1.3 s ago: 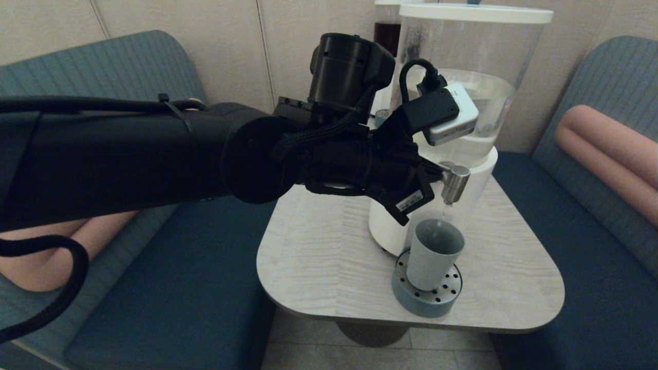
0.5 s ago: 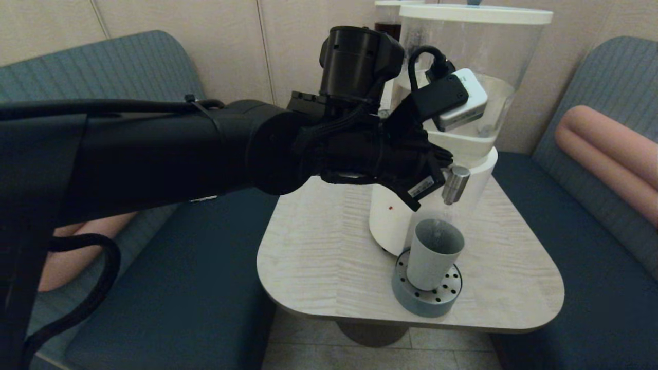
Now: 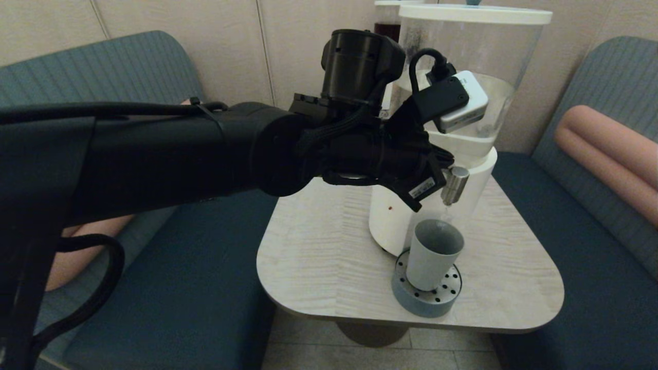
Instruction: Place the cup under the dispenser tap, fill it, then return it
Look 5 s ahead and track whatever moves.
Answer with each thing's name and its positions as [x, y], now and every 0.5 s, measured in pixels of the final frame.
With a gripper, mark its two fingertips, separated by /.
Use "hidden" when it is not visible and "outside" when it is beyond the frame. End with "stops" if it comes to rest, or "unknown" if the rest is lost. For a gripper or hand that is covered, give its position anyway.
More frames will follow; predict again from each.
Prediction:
metal dispenser tap: [453, 183] [453, 183] [453, 182] [453, 182] [454, 182] [455, 181] [456, 181] [464, 181] stops
robot's left gripper: [450, 159]/[450, 160] [442, 158]/[443, 159] [440, 169]/[441, 170] [444, 167]/[444, 168] [449, 161]/[449, 162] [450, 167]/[451, 168] [453, 166]/[454, 167] [467, 162]/[467, 163] [472, 166]/[473, 167] [462, 181]/[463, 183] [443, 189]/[443, 191]

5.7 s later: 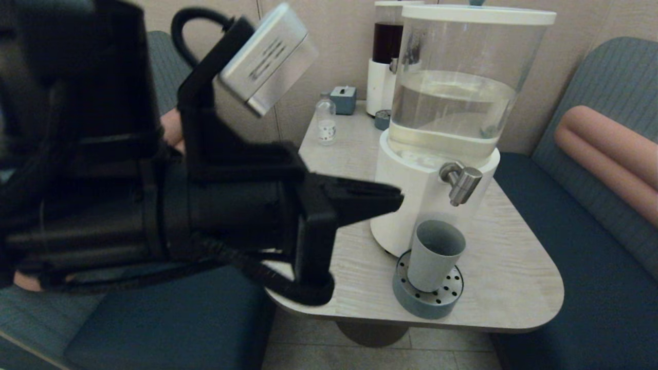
robot's left gripper: [401, 191]/[402, 193] [377, 218]/[381, 223] [399, 210]/[430, 254] [410, 228]/[445, 280] [406, 225]/[440, 273] [396, 221]/[429, 266] [401, 225]/[433, 271] [408, 225]/[439, 270] [417, 226]/[449, 272] [421, 225]/[453, 271] [430, 221]/[462, 266]

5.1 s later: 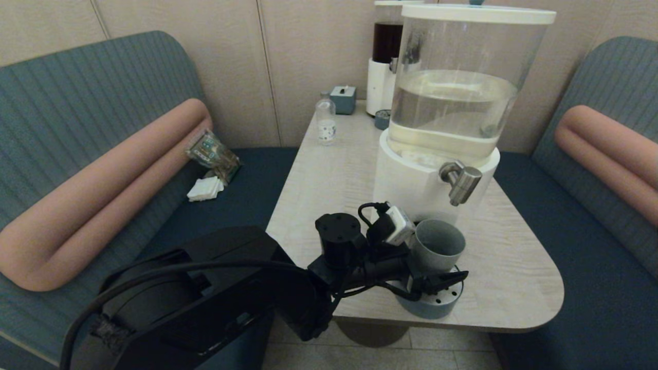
gray cup: [436, 255] [434, 252] [420, 253] [354, 216] [325, 189] [321, 190] [320, 194] [318, 197] stops
robot's left gripper: [431, 222]/[462, 266] [436, 231]/[456, 259] [426, 231]/[448, 261] [358, 199]/[378, 221] [326, 171]/[346, 185] [322, 176]/[341, 188] [318, 186]/[335, 196] [314, 187]/[336, 198] [310, 177]/[336, 191] [302, 176]/[332, 191] [287, 169]/[320, 186]

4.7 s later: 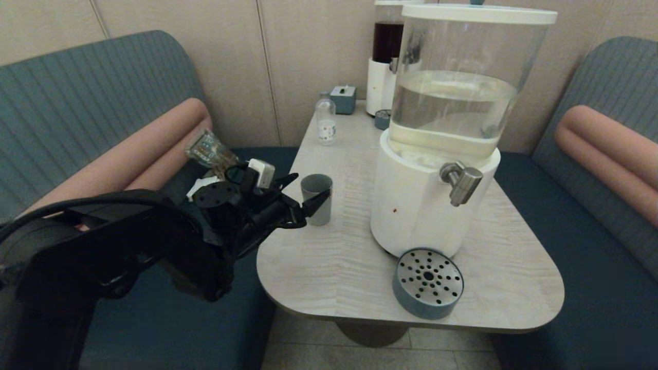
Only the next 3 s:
robot's left gripper: [297, 174]/[329, 189] [273, 161]/[298, 174] [160, 129]/[161, 129] outside outside outside outside

